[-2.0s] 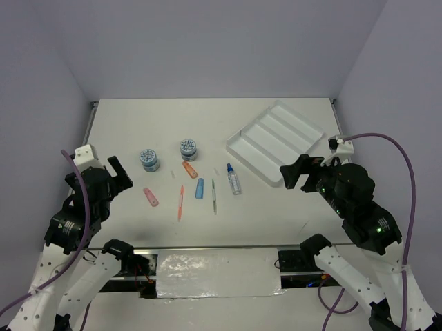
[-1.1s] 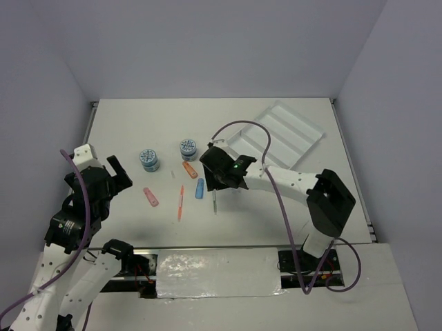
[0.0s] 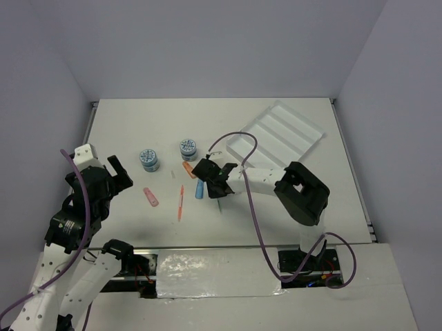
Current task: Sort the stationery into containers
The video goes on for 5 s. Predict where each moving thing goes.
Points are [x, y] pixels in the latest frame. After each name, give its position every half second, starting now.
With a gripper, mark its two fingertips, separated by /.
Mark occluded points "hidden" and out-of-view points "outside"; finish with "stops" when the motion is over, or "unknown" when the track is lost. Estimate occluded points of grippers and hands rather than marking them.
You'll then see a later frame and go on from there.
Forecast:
green pen: [218, 196] [219, 189] [236, 197] [239, 200] [238, 201] [231, 201] [219, 208] [206, 209] [211, 203] [213, 200] [213, 199]
clear pen cap: [173, 174] [173, 174] [173, 174] [173, 174] [173, 174] [171, 178] [191, 174] [201, 170] [203, 170] stops
robot's left gripper: [98, 180]/[124, 170] [126, 175]/[150, 166] [159, 177]/[178, 171] [164, 174]/[178, 169] [164, 174]/[172, 171] [169, 176]/[170, 175] [191, 163]/[192, 162] [198, 163]/[199, 163] [200, 163]/[200, 163] [202, 164]/[203, 164] [203, 164]/[204, 164]
robot's right gripper: [216, 194]/[218, 194] [218, 183]/[219, 183] [234, 191]/[236, 191] [237, 194]/[238, 194] [235, 196]/[236, 196] [229, 199]/[230, 199] [217, 206]/[218, 206] [204, 207]/[205, 206] [210, 201]/[211, 201] [212, 199]/[213, 198] [213, 196]/[214, 195]

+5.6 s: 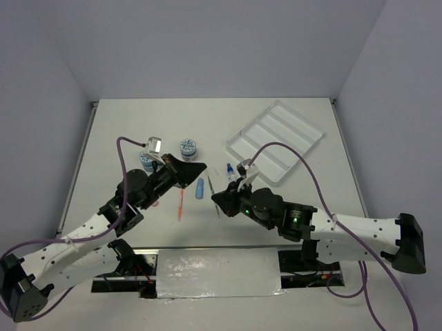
green pen: [213, 197] [213, 198] [213, 197] [213, 192] [211, 187] [206, 181] [205, 181] [207, 184] [211, 186] stops
clear pen cap: [207, 170] [207, 170] [207, 172] [206, 171] [205, 169] [201, 163] [200, 162] [203, 166] [207, 167] stops
robot's left gripper: [204, 164]/[204, 164] [203, 164]/[204, 164] [203, 165]/[204, 165] [204, 166]/[204, 166] [203, 163]/[204, 163] [201, 166]/[207, 168] [203, 166]/[205, 167] [207, 173]/[208, 175] [207, 173]/[212, 183] [200, 158]/[206, 166] [204, 160]/[208, 166]
robot's right gripper: [213, 195]/[214, 194] [212, 196]/[213, 195] [212, 195]/[213, 194] [212, 191]/[213, 191] [210, 183]/[211, 182] [205, 177]/[206, 176] [204, 177]/[204, 176] [197, 189]/[201, 183] [201, 189]/[202, 188] [201, 194]/[202, 192] [200, 193]/[201, 192]

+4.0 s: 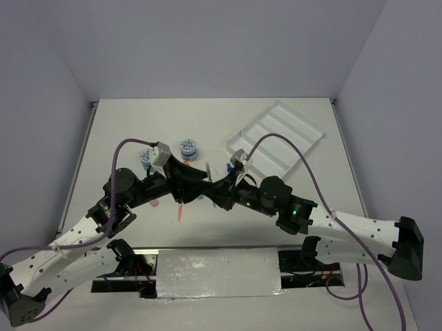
green pen: [211, 185] [210, 187] [209, 188] [208, 183] [206, 169] [209, 162] [242, 151] [260, 147] hidden hidden hidden
clear pen cap: [207, 167] [206, 168] [204, 169] [202, 165] [200, 152] [201, 145] hidden hidden hidden hidden hidden
robot's left gripper: [207, 173]/[212, 183] [200, 158]/[206, 166] [204, 161]/[208, 166] [208, 164]/[209, 165] [204, 149]/[205, 150] [190, 150]/[207, 153] [117, 163]/[145, 156] [135, 182]/[162, 183] [144, 183]/[170, 186] [166, 198]/[187, 201] [173, 202]/[186, 203]
robot's right gripper: [201, 189]/[202, 188] [201, 194]/[202, 193] [200, 193]/[201, 192] [200, 191]/[201, 190] [198, 173]/[199, 172] [203, 166]/[204, 165] [241, 138]/[242, 137] [256, 149]/[258, 148] [250, 154]/[258, 150] [217, 155]/[239, 148] [217, 168]/[238, 162]

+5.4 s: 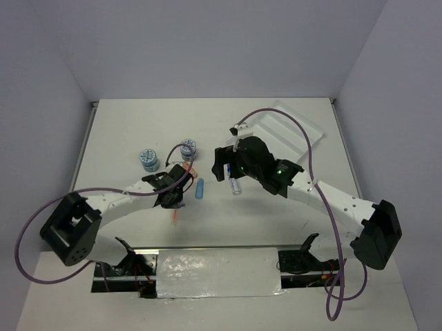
orange pen: [176, 206] [163, 181] [159, 187] [163, 188] [163, 188] [164, 188] [169, 190] stops
clear pen cap: hidden [216, 172] [216, 172] [216, 172] [215, 171] [206, 163] [187, 148] [174, 157] [170, 156] [170, 159] [170, 160]
robot's left gripper: [176, 204]/[176, 204] [159, 178]/[159, 178] [164, 186]/[164, 186] [163, 187]/[163, 187] [164, 187]/[164, 187] [163, 187]/[163, 187] [170, 190]/[170, 190] stops
robot's right gripper: [213, 169]/[234, 163] [207, 164]/[217, 161] [211, 166]/[220, 163] [212, 172]/[218, 169] [215, 171]/[215, 171] [209, 151]/[209, 151] [187, 145]/[187, 145] [176, 152]/[176, 152] [171, 153]/[171, 153] stops

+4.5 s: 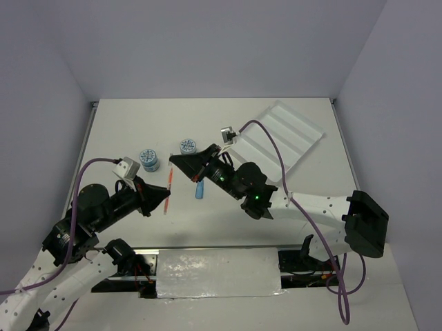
clear pen cap: [170, 159] [170, 160] [170, 160] [172, 161] [174, 161] [177, 159] [179, 163] [178, 163] [175, 162] [174, 163] [173, 166]
robot's right gripper: [171, 156]/[171, 156] [171, 156]/[171, 156] [171, 157]/[171, 157] [172, 158]/[172, 158] [175, 158]/[175, 158] [179, 154]/[179, 154] [180, 159]/[180, 159] [179, 158]/[179, 158] [177, 157]/[177, 157] [175, 159]/[175, 159] [173, 165]/[173, 165]

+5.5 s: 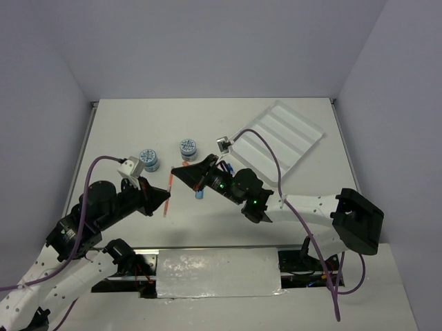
orange pen: [168, 192] [171, 188] [174, 185] [177, 186] [178, 188] [179, 190] [179, 192] [179, 192] [179, 192] [179, 193] [172, 196]
clear pen cap: [172, 172] [173, 168] [175, 165] [179, 167] [180, 168] [180, 170] [179, 172] [179, 172] [179, 172] [182, 173] [179, 176]
robot's left gripper: [168, 192]/[168, 192] [171, 190]/[171, 190] [173, 184]/[173, 184] [177, 185]/[177, 185] [177, 187]/[180, 191] [183, 185]/[185, 188] [184, 188]/[185, 189] [184, 189]/[185, 190] [184, 189]/[185, 190] [183, 189]/[184, 190] [178, 192]/[179, 193]
robot's right gripper: [172, 170]/[172, 170] [169, 172]/[171, 171] [171, 183]/[173, 179] [172, 180]/[174, 176] [172, 174]/[173, 173] [171, 178]/[171, 177] [170, 184]/[175, 174] [173, 173]/[181, 162] [175, 168]/[177, 165] [178, 170]/[178, 170] [175, 174]/[175, 174]

